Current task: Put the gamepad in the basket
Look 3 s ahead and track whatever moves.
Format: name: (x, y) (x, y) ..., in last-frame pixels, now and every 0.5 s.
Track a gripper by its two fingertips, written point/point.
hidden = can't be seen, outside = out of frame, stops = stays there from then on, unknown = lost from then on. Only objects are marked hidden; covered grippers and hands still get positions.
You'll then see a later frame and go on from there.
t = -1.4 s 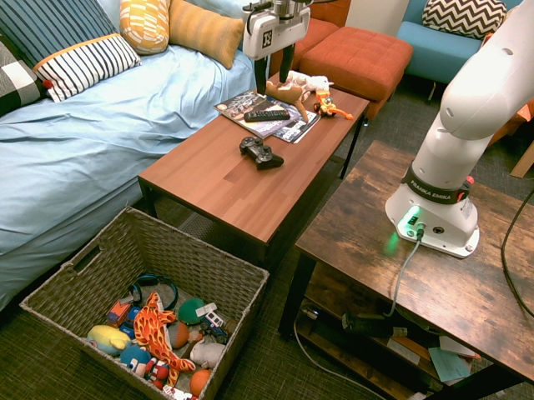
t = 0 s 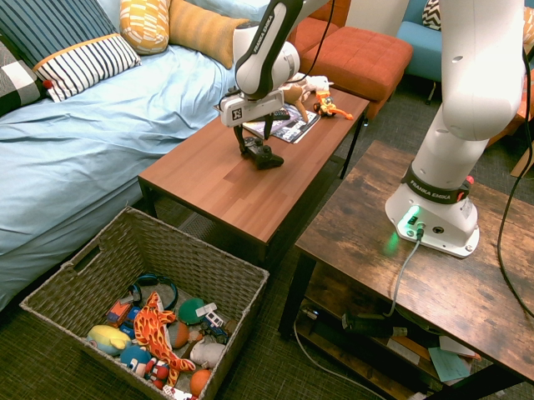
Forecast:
black gamepad: (261, 153) (261, 153) (259, 155) (245, 139) (201, 152) (171, 194) (161, 261)
gripper: (265, 135)/(244, 144) (267, 149)/(247, 158) (265, 153)/(247, 159) (256, 142)/(243, 147) (204, 144)/(190, 152) (169, 190)/(155, 202) (157, 262)/(143, 276)

